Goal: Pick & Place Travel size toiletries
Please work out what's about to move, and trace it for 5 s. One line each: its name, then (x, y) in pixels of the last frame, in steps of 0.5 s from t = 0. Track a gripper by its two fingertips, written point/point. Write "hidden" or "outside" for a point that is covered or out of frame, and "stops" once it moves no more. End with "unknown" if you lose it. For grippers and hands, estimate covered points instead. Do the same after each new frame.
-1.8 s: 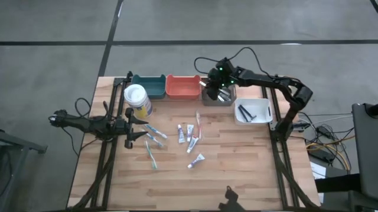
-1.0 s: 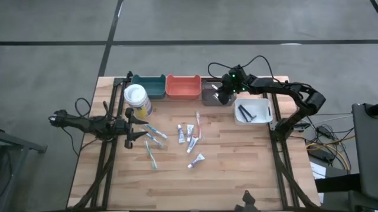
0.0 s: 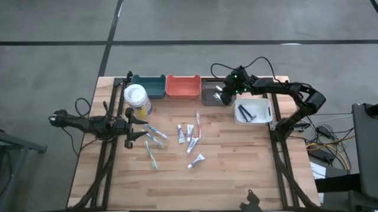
robot's right gripper: (220, 92)/(222, 90) (220, 93)/(222, 90) (220, 92)/(222, 89) (221, 98)/(223, 94) (225, 109)/(226, 104) (229, 114)/(230, 110) (231, 120)/(231, 115) (236, 116)/(237, 112) (241, 113)/(242, 108) (239, 121)/(239, 116) (239, 125)/(239, 120)

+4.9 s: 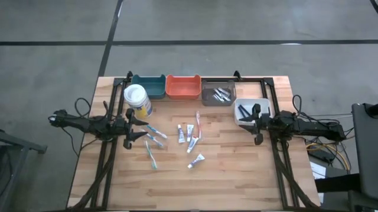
robot's left gripper: (148, 124)/(148, 133) (148, 121)/(148, 129) (160, 121)/(160, 130) (178, 125)/(177, 133) (189, 131)/(186, 138) (186, 130)/(183, 137) (184, 131)/(180, 137) (188, 128)/(187, 136) (182, 131)/(179, 138) (180, 131)/(178, 138) (180, 134)/(178, 137)

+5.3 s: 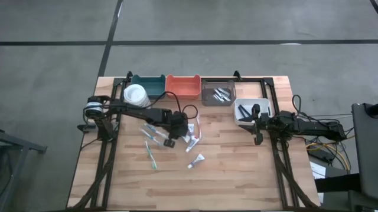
small toothpaste tube: (184, 135) (189, 130) (193, 124) (195, 107) (194, 94) (190, 86) hidden hidden hidden hidden (175, 89)
robot's left gripper: (182, 133)/(181, 135) (188, 129)/(187, 132) (191, 122)/(191, 124) (194, 104)/(194, 107) (192, 91)/(192, 94) (188, 86)/(189, 89) (178, 83)/(179, 84) (174, 82)/(176, 84) (174, 79)/(178, 84) (190, 89)/(193, 96) (195, 108)/(196, 116)

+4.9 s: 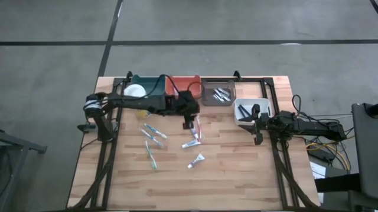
small toothpaste tube: (191, 144) (191, 144) (191, 144) (191, 144) (191, 144) (192, 143) (192, 143) (193, 138) (194, 133) (193, 120) (191, 104)
robot's left gripper: (195, 105)/(196, 113) (193, 122)/(194, 130) (190, 137)/(190, 145) (191, 137)/(192, 144) (190, 139)/(191, 146) (189, 141)/(190, 148) (190, 138)/(191, 145) (191, 139)/(191, 143) (192, 136)/(192, 139) (189, 114)/(190, 117) (186, 103)/(187, 106)

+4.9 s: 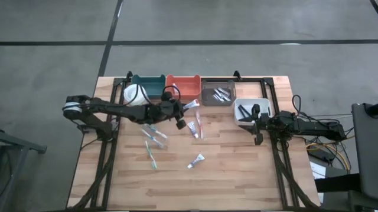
small toothpaste tube: (191, 105) (191, 102) (187, 90) (185, 85) (187, 88) (189, 89) stops
robot's left gripper: (186, 104)/(188, 107) (185, 101)/(187, 104) (181, 90)/(184, 93) (178, 85)/(181, 87) (175, 83)/(179, 86) (182, 85)/(186, 89) (195, 99)/(198, 105) (200, 115)/(201, 122) (202, 125)/(203, 132) (200, 137)/(200, 144) (195, 144)/(195, 151)

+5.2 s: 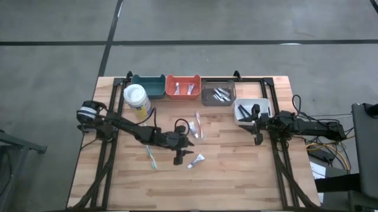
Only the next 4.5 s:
small toothpaste tube: (197, 161) (197, 161) (197, 161) (195, 159) (195, 159) (196, 159) (197, 155) (196, 141) (195, 122) (191, 105)
robot's left gripper: (194, 145)/(194, 151) (200, 154)/(200, 161) (199, 157)/(200, 164) (196, 156)/(196, 162) (196, 156)/(197, 162) (198, 159)/(199, 161) (200, 154)/(200, 157) (198, 137)/(199, 140) (196, 118)/(197, 121) (192, 101)/(193, 103)

